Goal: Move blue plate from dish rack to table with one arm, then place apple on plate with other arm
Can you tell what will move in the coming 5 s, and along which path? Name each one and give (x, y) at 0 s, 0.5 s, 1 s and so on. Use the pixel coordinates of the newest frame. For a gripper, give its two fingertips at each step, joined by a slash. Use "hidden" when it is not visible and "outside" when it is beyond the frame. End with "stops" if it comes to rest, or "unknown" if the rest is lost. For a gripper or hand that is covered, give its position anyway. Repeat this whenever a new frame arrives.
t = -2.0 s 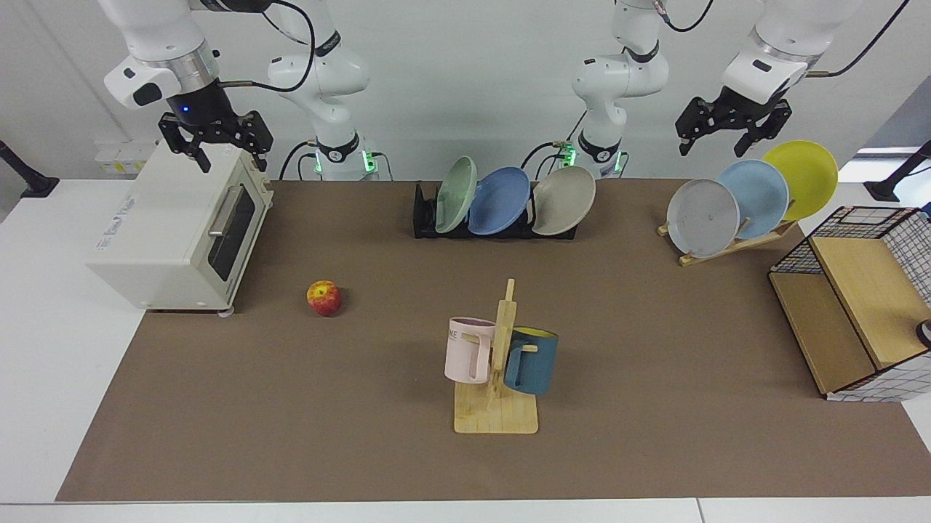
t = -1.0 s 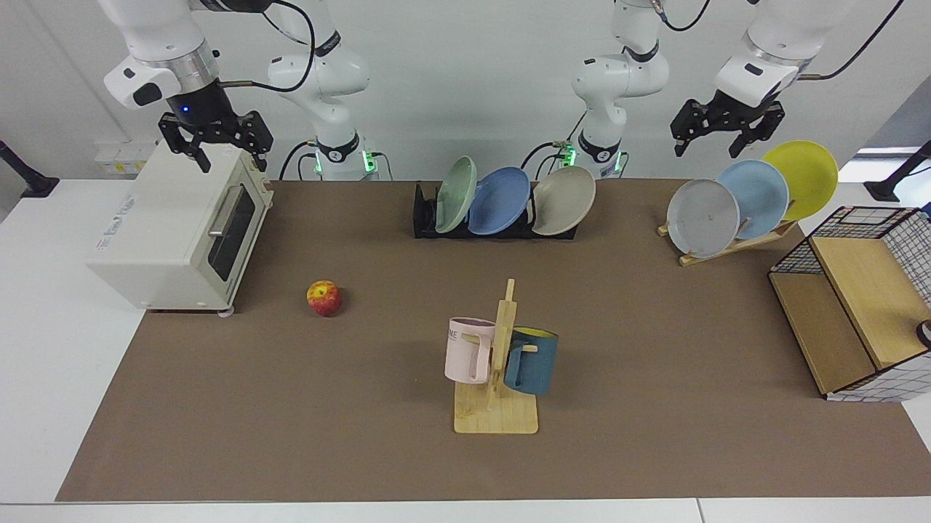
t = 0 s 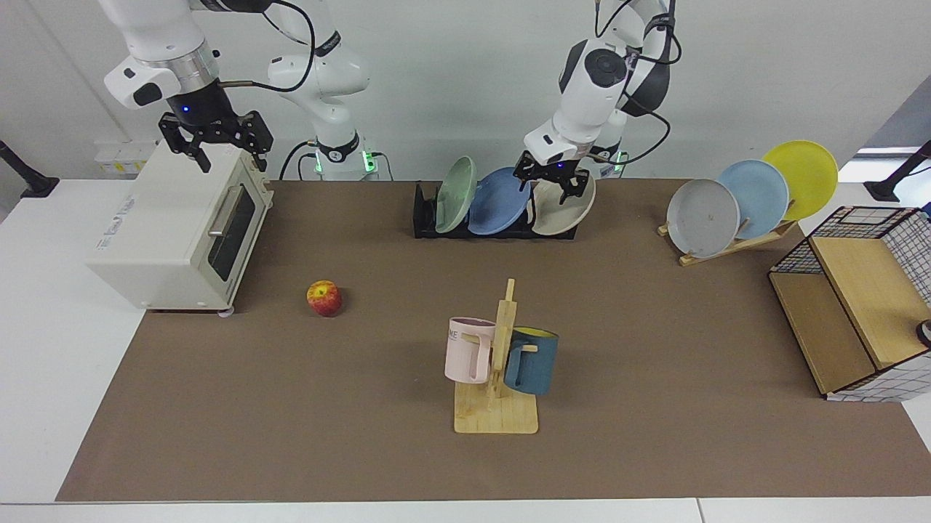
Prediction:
blue plate: (499, 200) (499, 200) (499, 196) (528, 196) (557, 232) (568, 271) (543, 291) (512, 294) (502, 296) stops
left gripper: (205, 171)/(263, 170) (205, 171)/(263, 170) (205, 171)/(263, 170) (205, 171)/(263, 170) (205, 171)/(263, 170) (205, 171)/(263, 170) (205, 171)/(263, 170) (205, 171)/(263, 170) (205, 171)/(263, 170) (207, 174)/(265, 173) (267, 248)/(318, 244)
right gripper: (521, 190)/(561, 202) (515, 193)/(541, 201) (522, 187)/(531, 190) (555, 185)/(562, 188) (588, 219)/(595, 222) (601, 262)/(604, 267) (576, 284)/(578, 289) (544, 289)/(546, 295) (546, 289)/(572, 298) (590, 269)/(637, 279) (647, 199)/(704, 204)

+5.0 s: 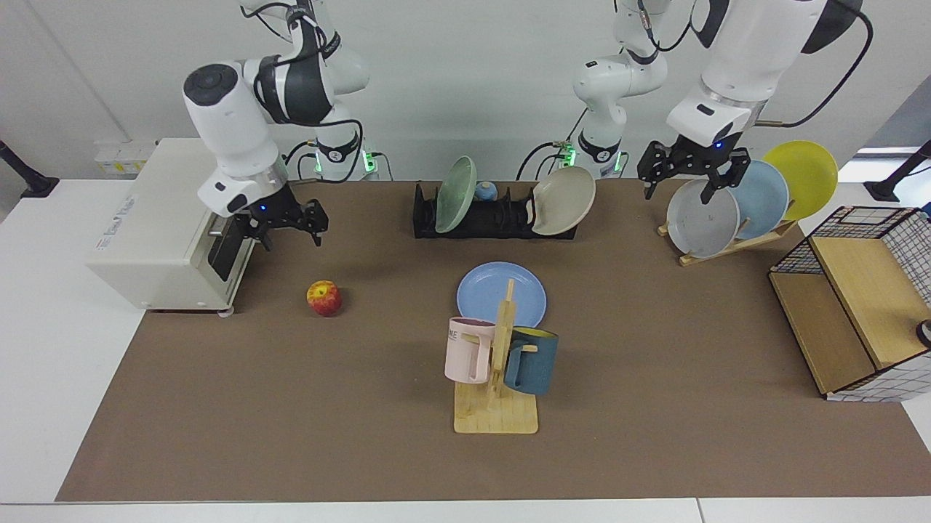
red and yellow apple: (324, 298) (324, 298) (324, 298) (333, 280) (413, 245) (492, 265) (505, 284) stops
left gripper: (268, 248)/(319, 244) (294, 301)/(340, 297) (304, 307)/(343, 303) (317, 291)/(352, 287) (396, 256)/(433, 250) (477, 274)/(512, 268) (489, 294)/(522, 289) (488, 297)/(524, 292) (457, 290)/(503, 286) (345, 261)/(398, 258) (246, 236)/(302, 232)
right gripper: (647, 199)/(704, 203) (671, 186)/(729, 189) (677, 187)/(735, 189) (686, 187)/(744, 188) (688, 187)/(746, 187) (702, 185)/(760, 185) (695, 183)/(755, 183) stops

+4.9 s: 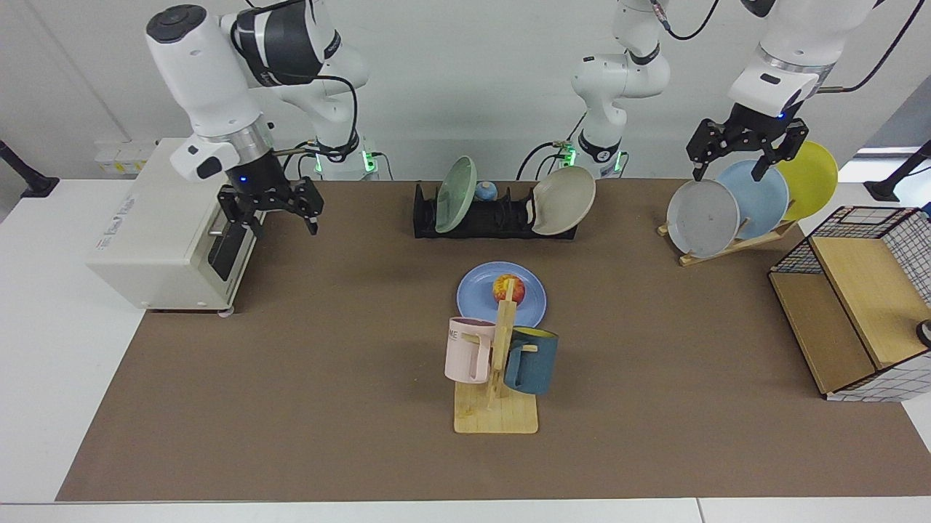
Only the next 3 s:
left gripper: (258, 237)/(314, 234) (218, 233)/(274, 228) (222, 232)/(278, 228) stops

